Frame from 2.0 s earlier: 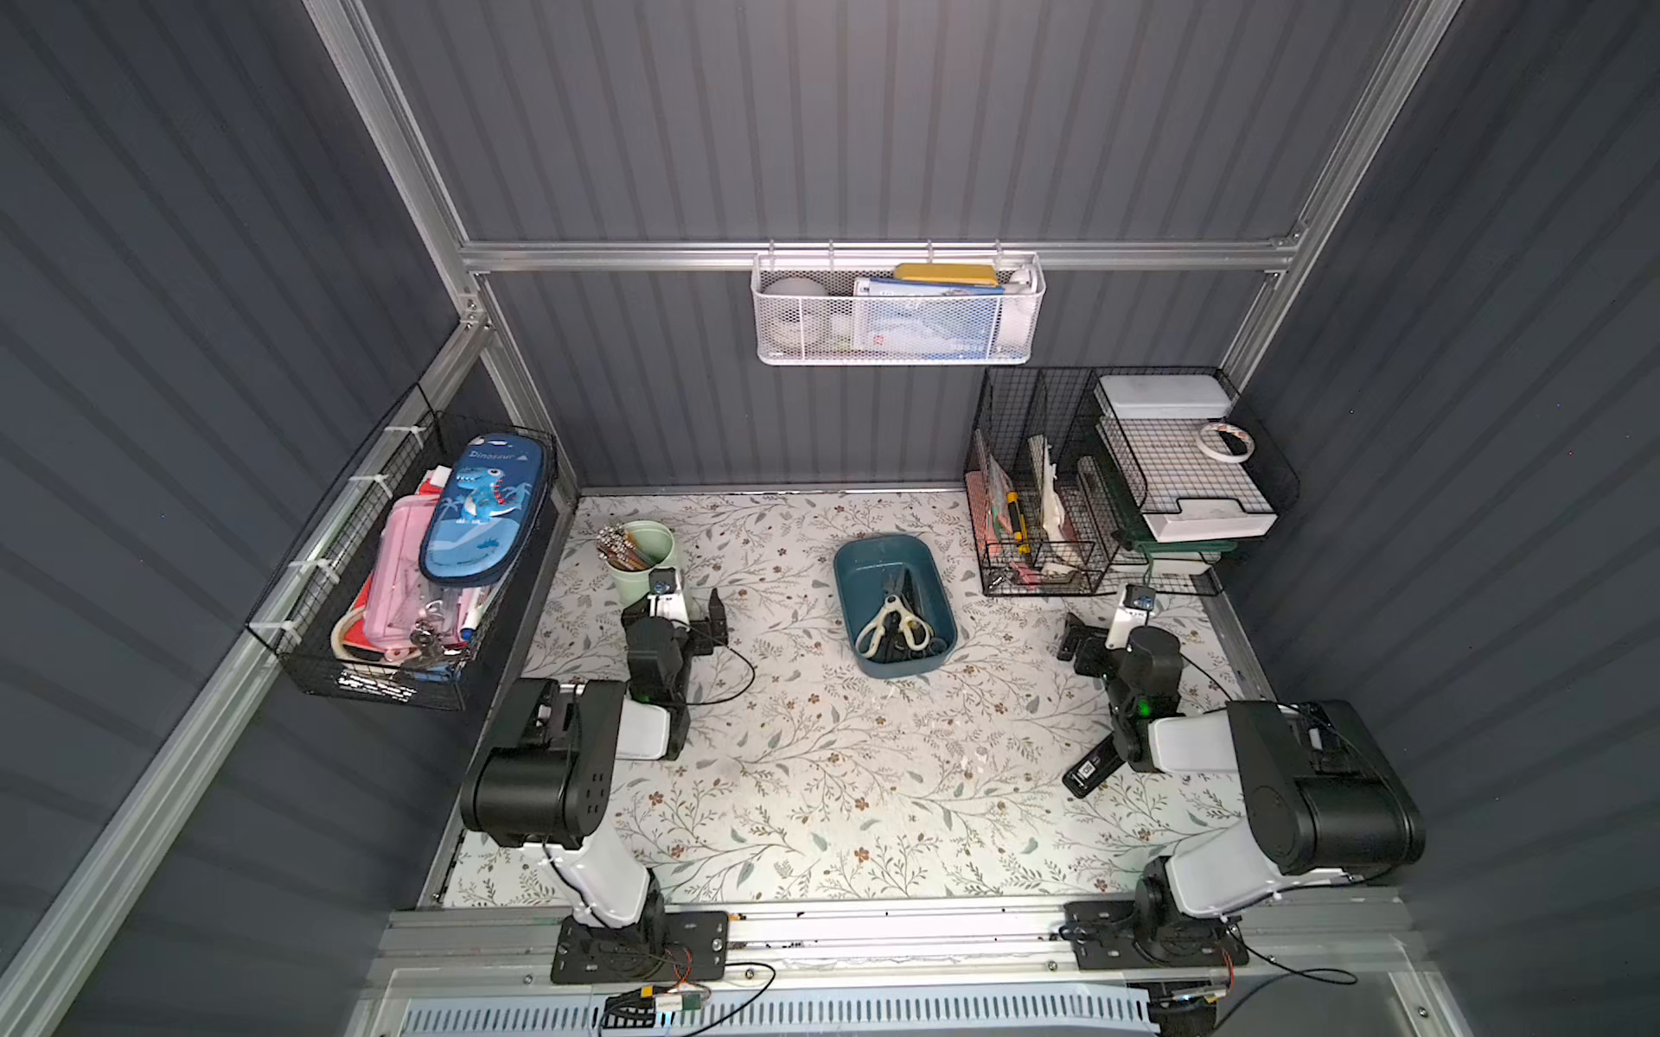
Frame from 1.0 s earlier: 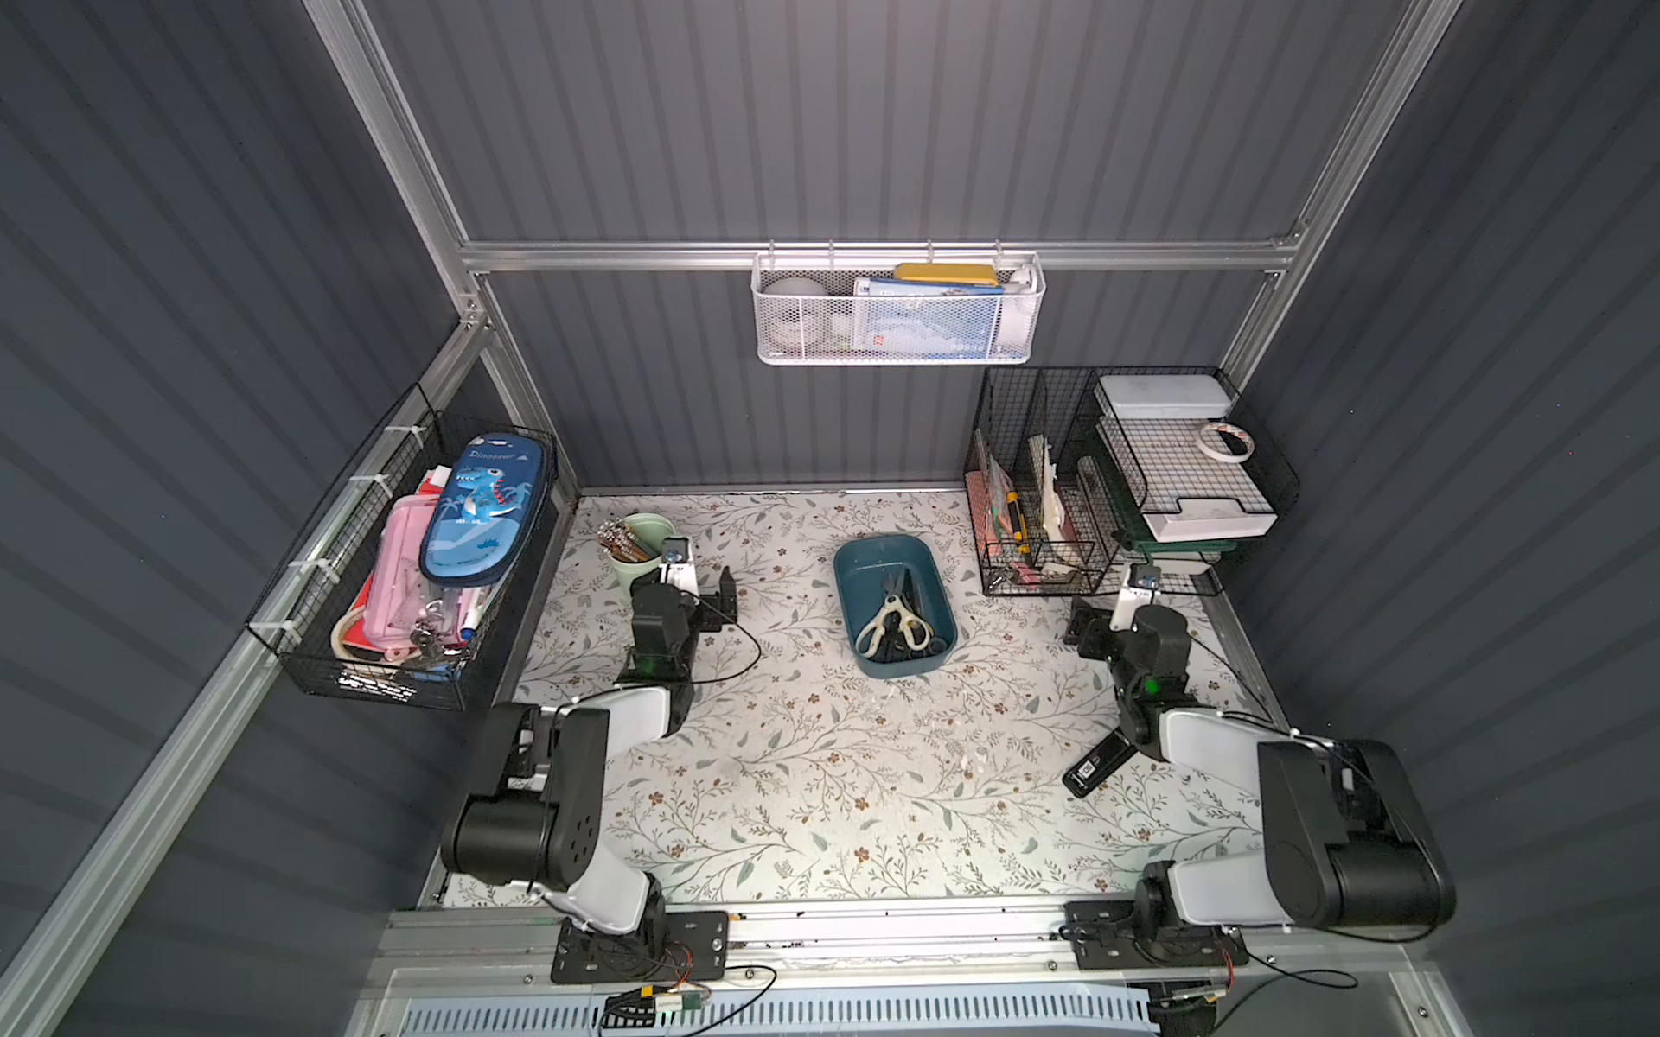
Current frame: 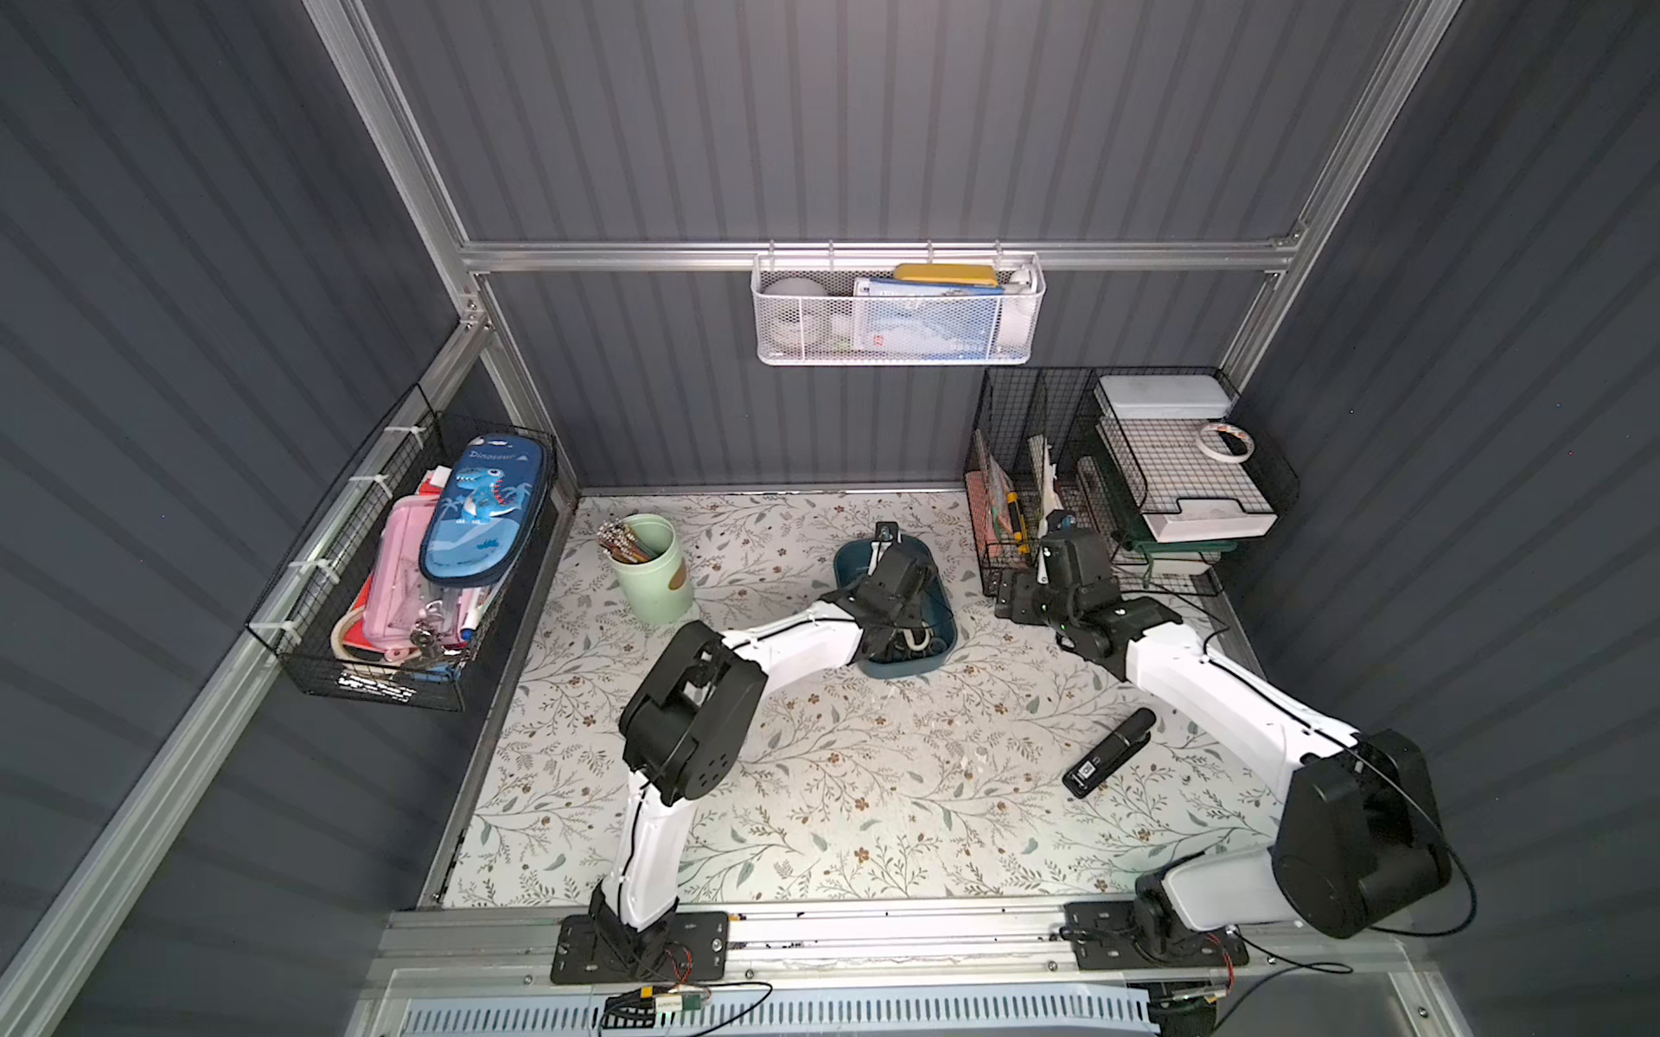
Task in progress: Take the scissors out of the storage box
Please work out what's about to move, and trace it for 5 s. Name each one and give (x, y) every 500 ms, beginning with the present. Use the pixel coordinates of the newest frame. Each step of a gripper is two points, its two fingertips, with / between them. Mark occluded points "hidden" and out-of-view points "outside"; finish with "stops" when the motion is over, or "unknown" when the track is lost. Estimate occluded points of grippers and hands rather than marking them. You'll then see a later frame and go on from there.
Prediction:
robot's left gripper: (879, 587)/(908, 589) (885, 598)/(918, 599) (873, 603)/(913, 605) (871, 616)/(911, 620) (876, 624)/(916, 628) (882, 625)/(909, 626) (886, 622)/(911, 622) (884, 614)/(910, 614) (860, 558)/(892, 555) (842, 562)/(874, 559) (841, 566)/(872, 563)
robot's right gripper: (1000, 583)/(1054, 591) (998, 594)/(1051, 604) (996, 597)/(1049, 607) (994, 597)/(1048, 608) (993, 597)/(1046, 609) (989, 588)/(1041, 601) (985, 589)/(1037, 602) (982, 595)/(1032, 606) (922, 612)/(950, 613) (913, 619)/(937, 620) (916, 624)/(931, 626)

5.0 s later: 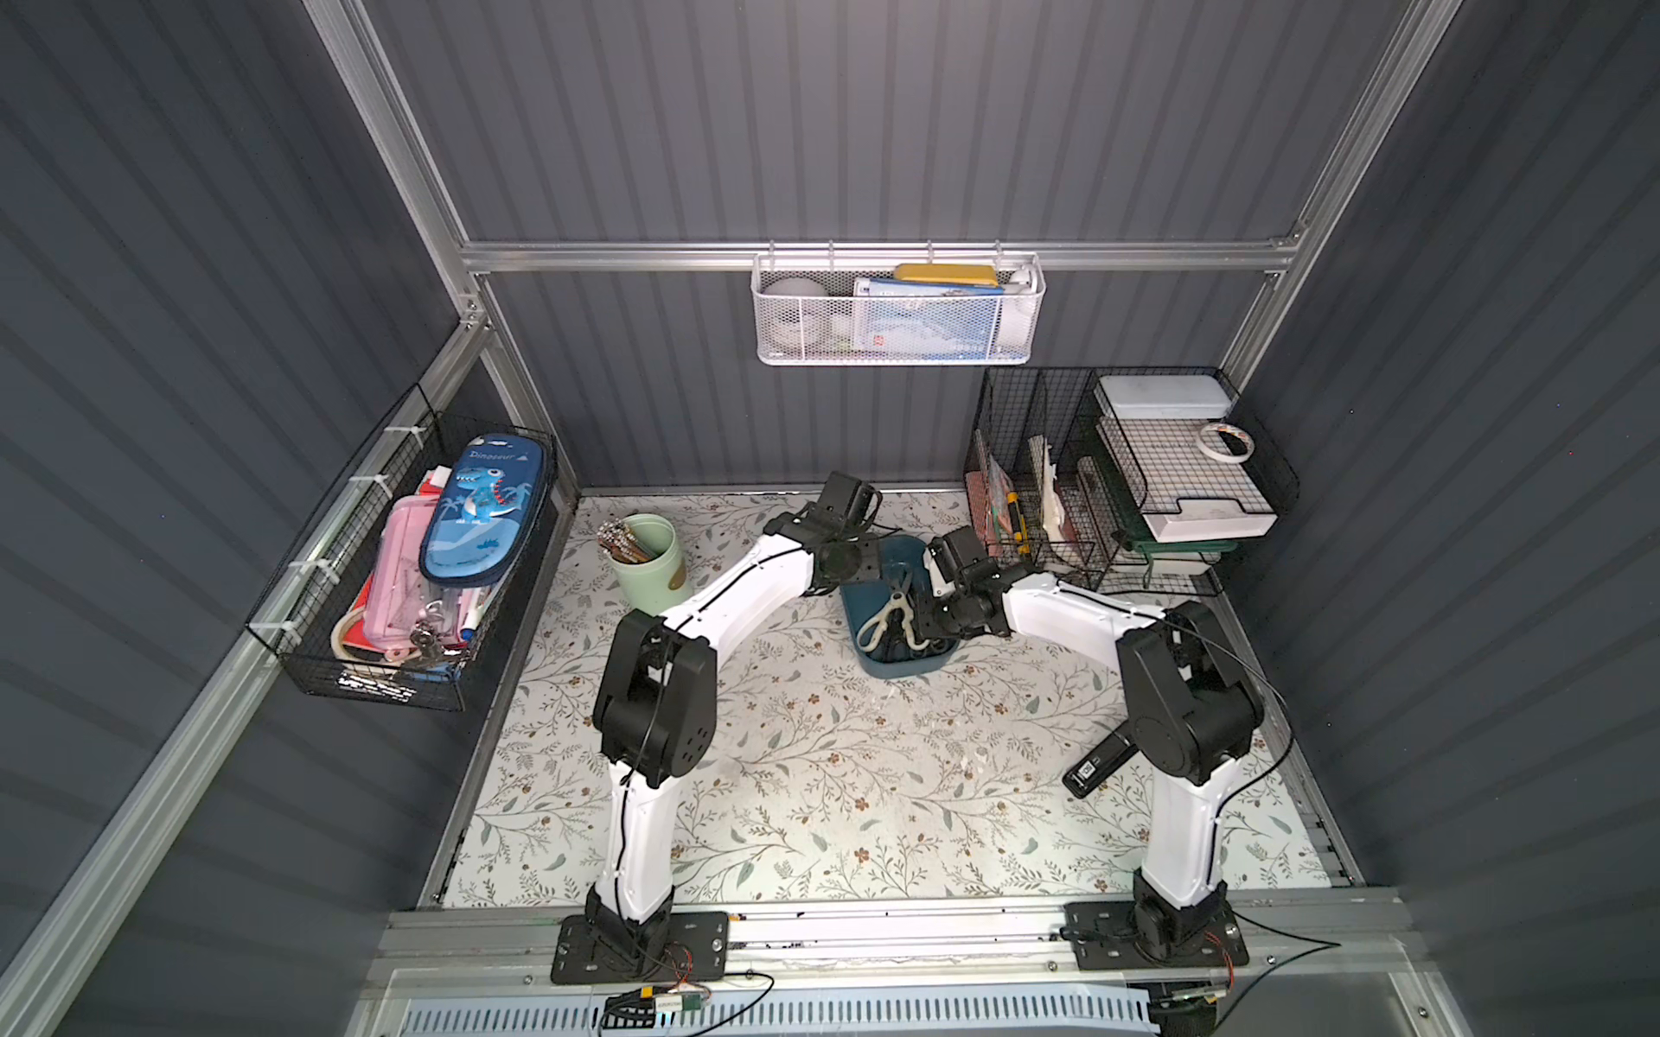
cream-handled scissors: (890, 614) (887, 607) (900, 565) (896, 595) (905, 603) (921, 607) (933, 648) (945, 689) (962, 719) (960, 741) (960, 739)
robot's left gripper: (841, 566)/(872, 563) (840, 564)/(871, 561) (840, 551)/(869, 551) (849, 573)/(869, 576) (881, 585)/(896, 585) (826, 539)/(857, 536) (816, 537)/(851, 535) stops
robot's right gripper: (916, 624)/(931, 626) (917, 624)/(919, 625) (926, 587)/(928, 587) (917, 609)/(920, 608) (926, 618)/(928, 618) (961, 625)/(963, 625) (986, 719)/(988, 718) (969, 728)/(972, 728) (1000, 732)/(1003, 732) (993, 760)/(996, 759) (979, 753)/(989, 750)

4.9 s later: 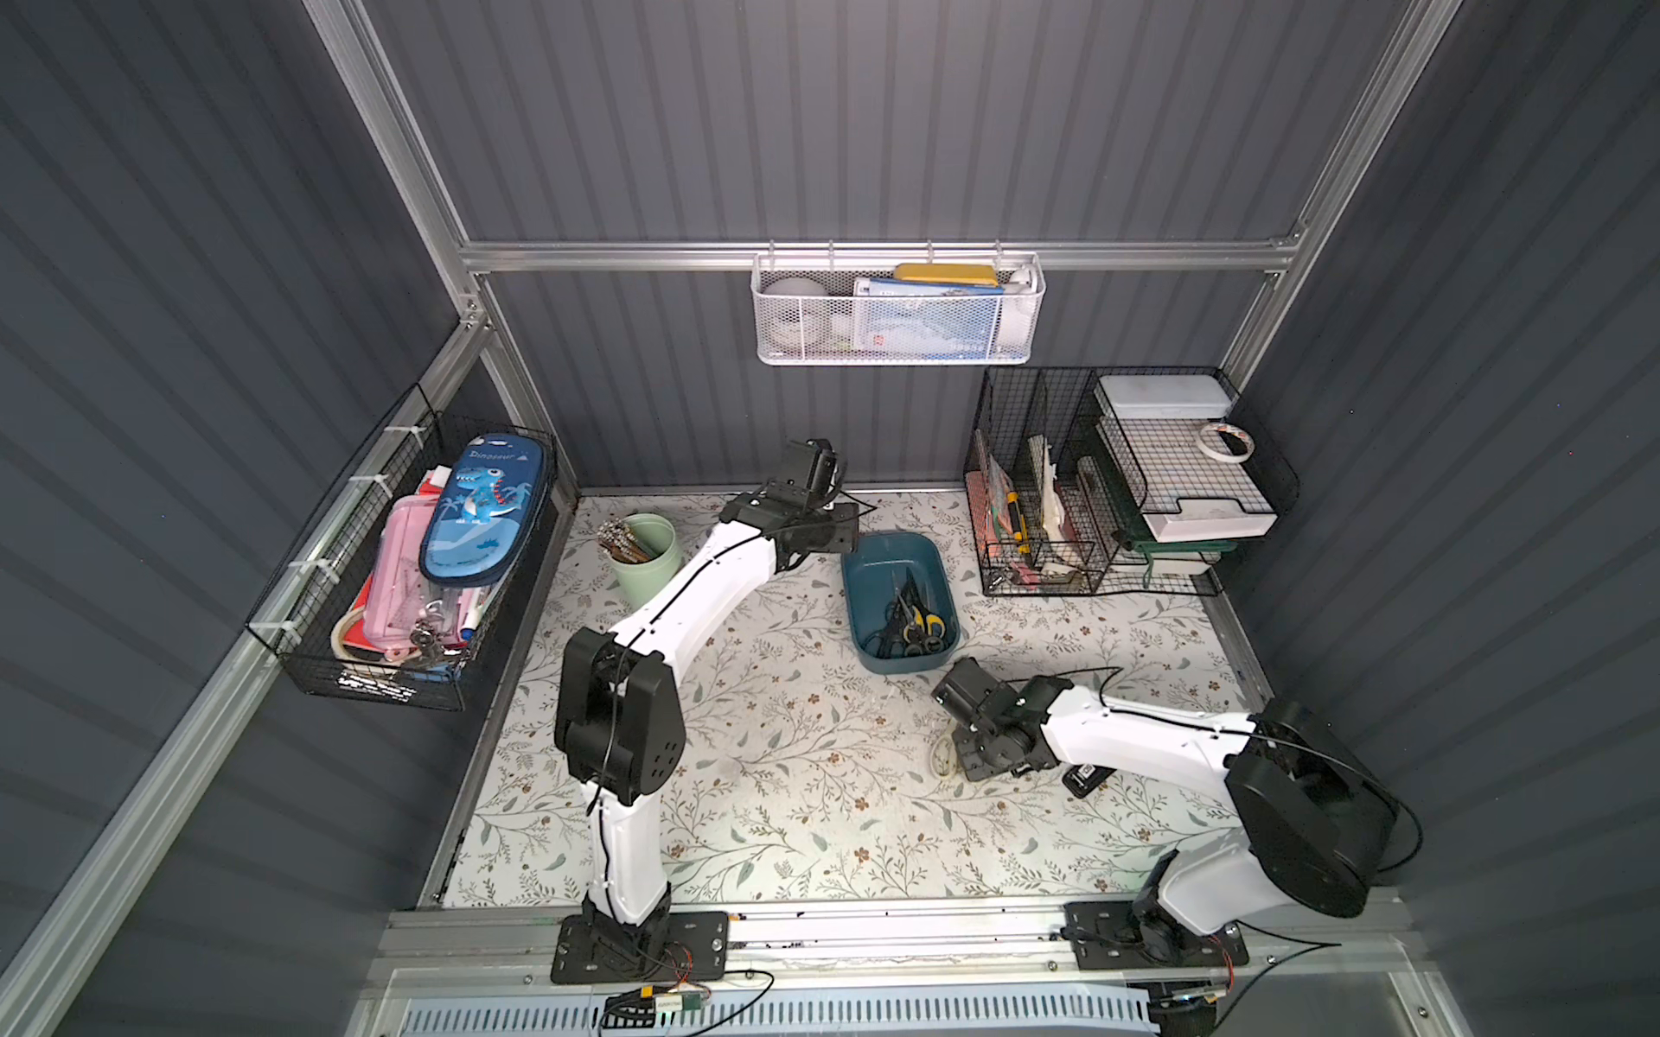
teal storage box: (900, 601) (900, 601) (900, 601) (897, 604) (900, 604) (905, 607) (905, 607) (900, 607) (877, 588) (879, 570) (879, 570)
small black scissors: (897, 630) (897, 630) (897, 630) hidden hidden (903, 635) (903, 635) hidden (874, 612) (877, 594) (877, 594)
yellow-and-black scissors: (921, 620) (921, 620) (921, 620) hidden (923, 622) (929, 622) (929, 622) (923, 622) (903, 601) (903, 583) (903, 583)
large black scissors: (897, 620) (897, 620) (897, 620) hidden hidden (900, 625) (900, 625) hidden (869, 601) (869, 583) (869, 583)
robot's left gripper: (815, 526)/(851, 527) (824, 522)/(856, 525) (900, 592)/(923, 596) (902, 633)/(925, 636) (906, 637)/(918, 639) (903, 606)/(903, 606) (880, 606)/(897, 610) (886, 626)/(902, 631) (864, 585)/(872, 586) (860, 567)/(872, 568) (855, 566)/(871, 569)
robot's right gripper: (983, 754)/(989, 752) (981, 721)/(997, 717) (1008, 631)/(1034, 633) (989, 635)/(1014, 636) (986, 636)/(1011, 637) (984, 638)/(1008, 639) (954, 633)/(978, 631) (945, 627)/(967, 625) stops

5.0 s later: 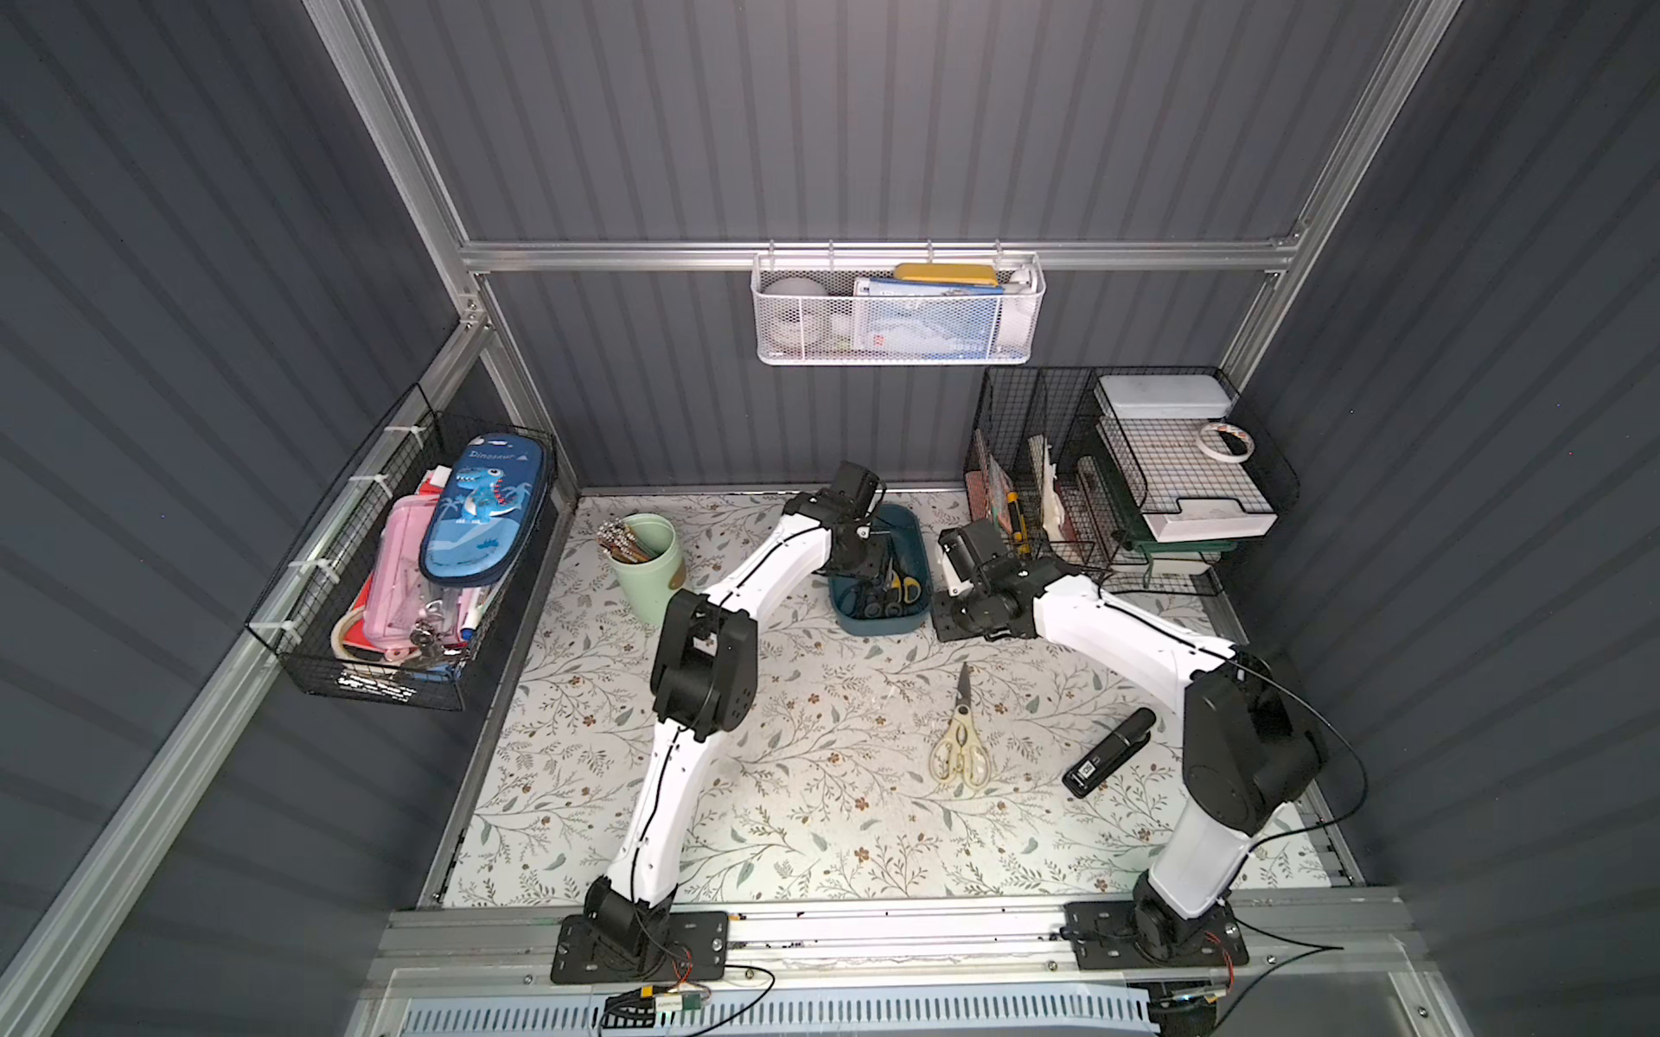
robot's left gripper: (855, 566)/(871, 569) (860, 592)/(879, 596) (858, 586)/(874, 588) (860, 570)/(876, 572) (877, 593)/(894, 596) (875, 609)/(891, 613) (882, 600)/(889, 601) (882, 562)/(890, 563) (859, 582)/(876, 587) (861, 586)/(880, 593) (866, 595)/(885, 603)

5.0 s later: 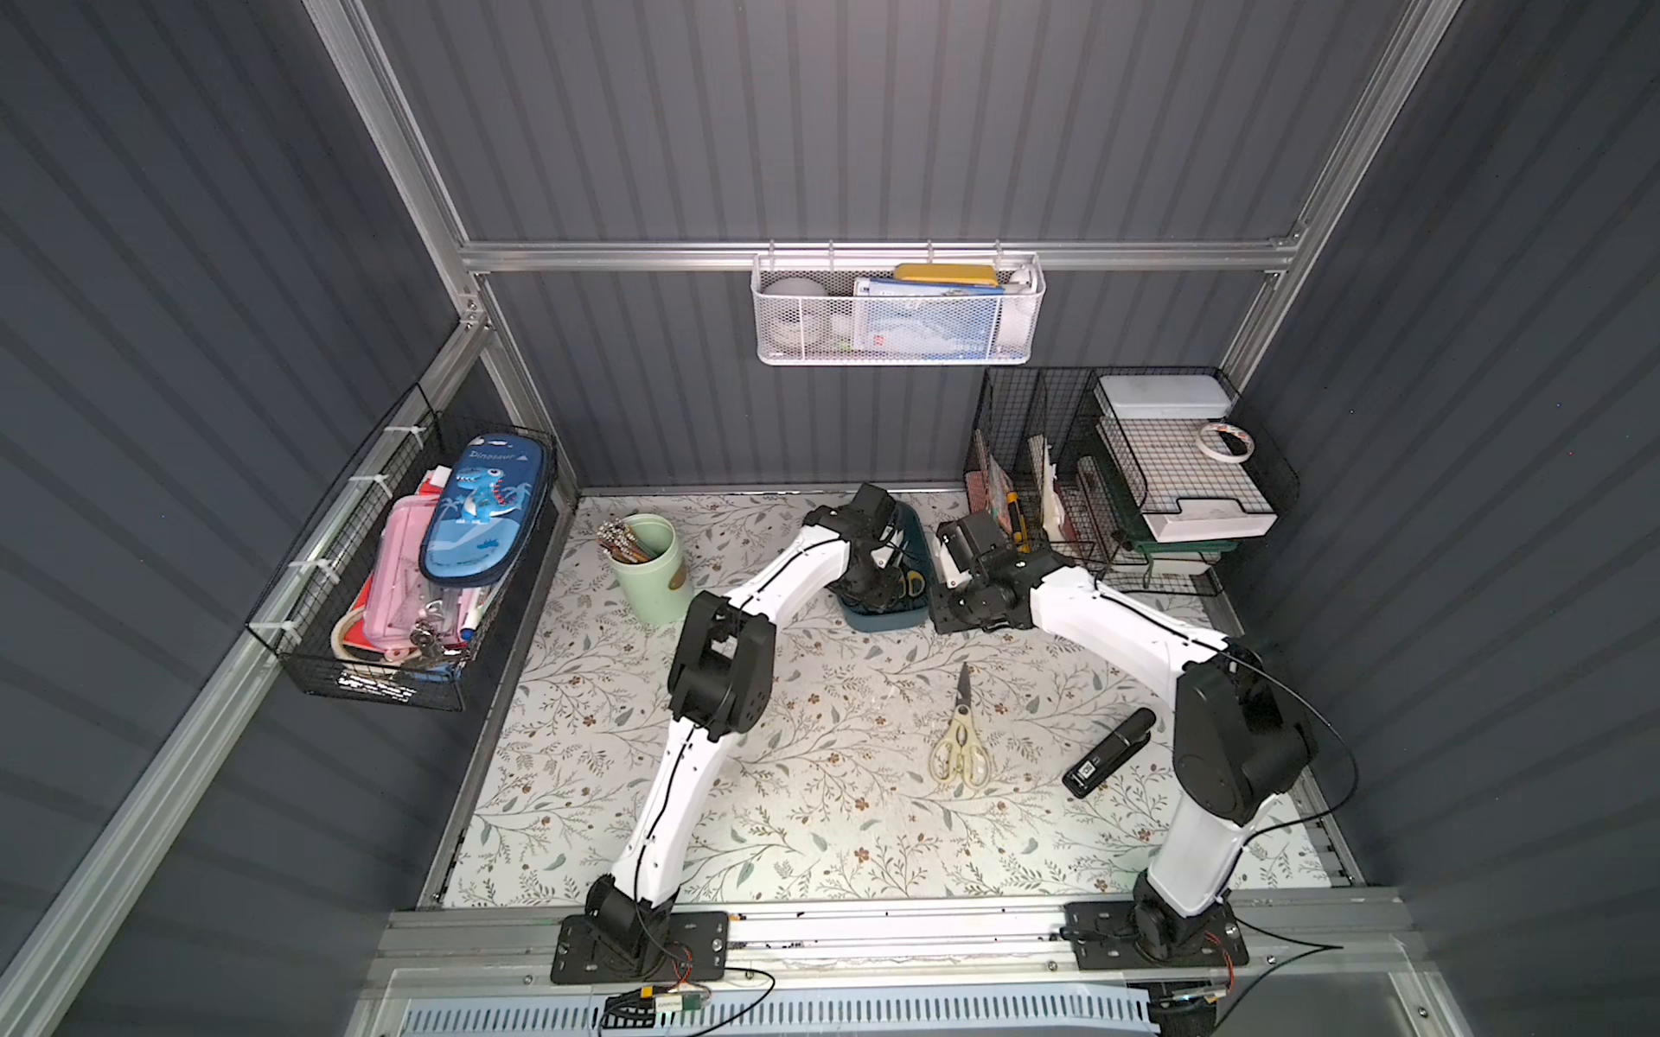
small black scissors: hidden hidden (882, 586) (882, 586) hidden hidden (874, 570) hidden (903, 721) (903, 740) (900, 737)
robot's left gripper: (866, 595)/(885, 603) (882, 595)/(888, 598) (882, 579)/(883, 579) (872, 570)/(890, 575) (865, 584)/(879, 590) (878, 594)/(883, 597) (877, 584)/(880, 585) (858, 581)/(862, 581) (888, 721)/(890, 722) (886, 757)/(889, 758) (884, 748)/(887, 749)
robot's right gripper: (931, 615)/(953, 613) (929, 616)/(950, 614) (929, 616)/(950, 614) (929, 616)/(950, 614) (929, 617)/(950, 615) (927, 612)/(948, 611) (926, 615)/(947, 613) (932, 610)/(953, 608) (963, 598)/(985, 597) (983, 599)/(1006, 600) (980, 601)/(1003, 602)

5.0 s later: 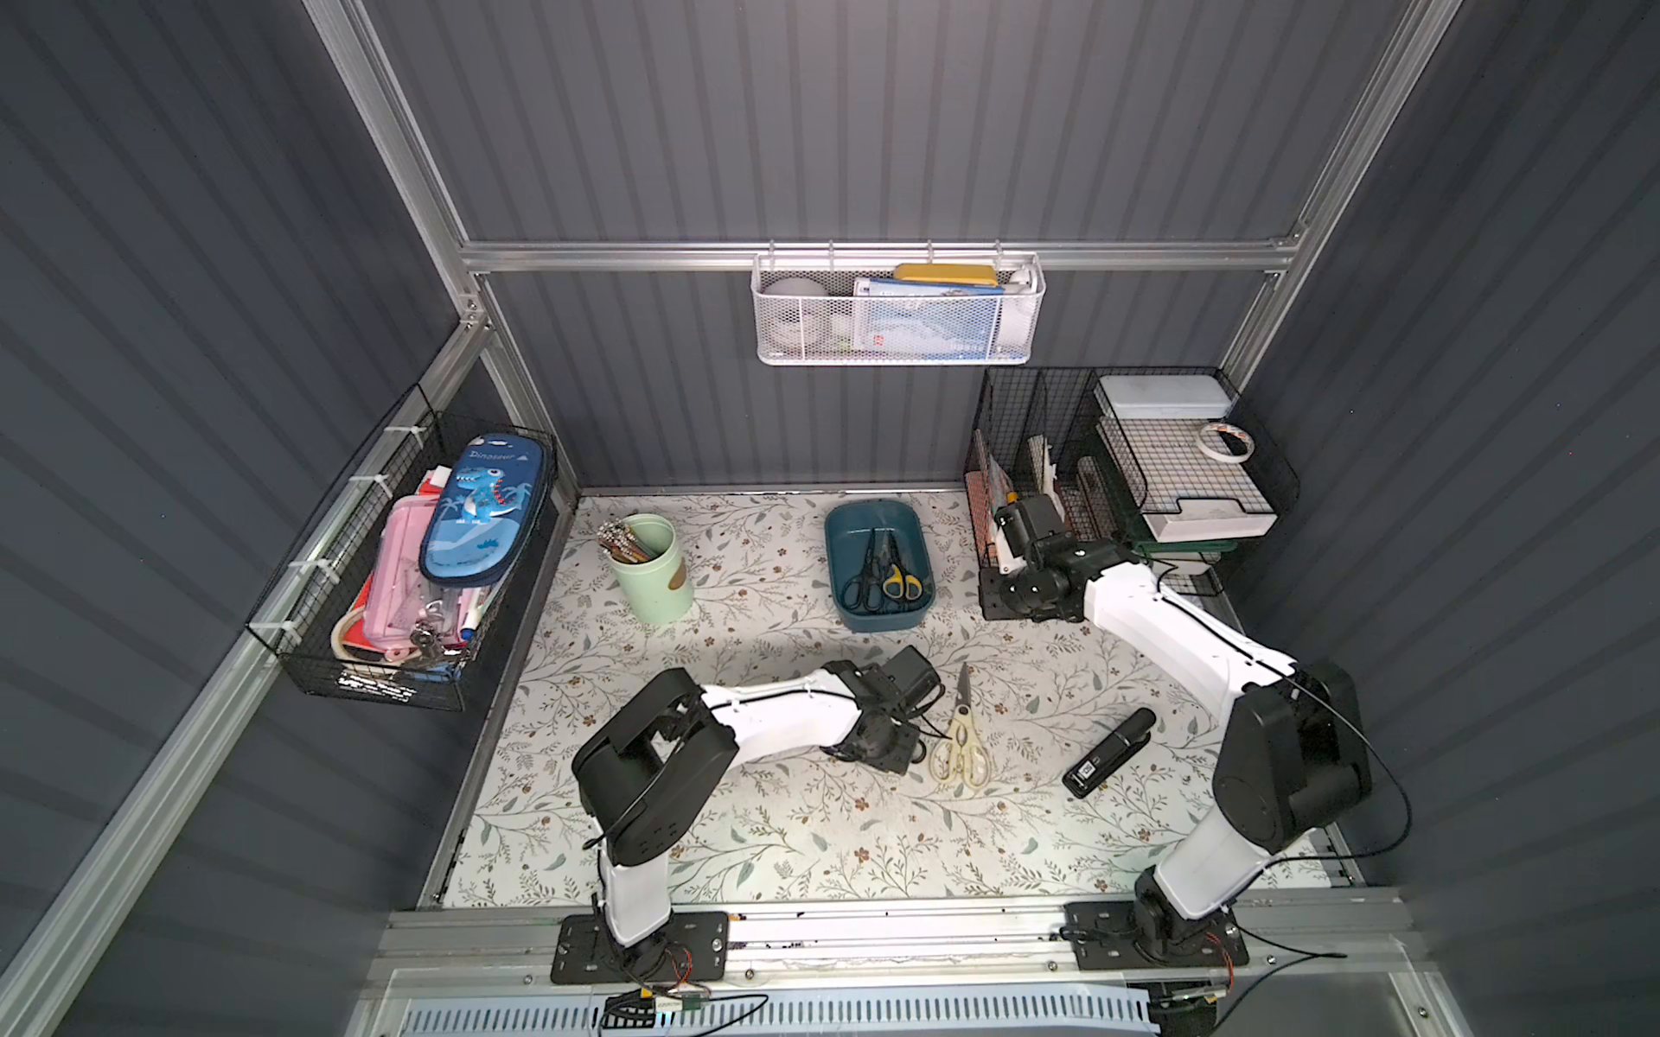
yellow-and-black scissors: (900, 576) (900, 576) hidden hidden (900, 576) (900, 576) (900, 574) (888, 563) (853, 604) (854, 700) (846, 730)
robot's left gripper: (883, 748)/(887, 749) (871, 744)/(885, 750) (898, 681)/(918, 688) (873, 570)/(895, 574) (865, 576)/(884, 580) (877, 584)/(893, 588) (879, 585)/(884, 585) (876, 542)/(880, 543) (827, 596)/(831, 597) (828, 730)/(833, 731) (814, 746)/(818, 747)

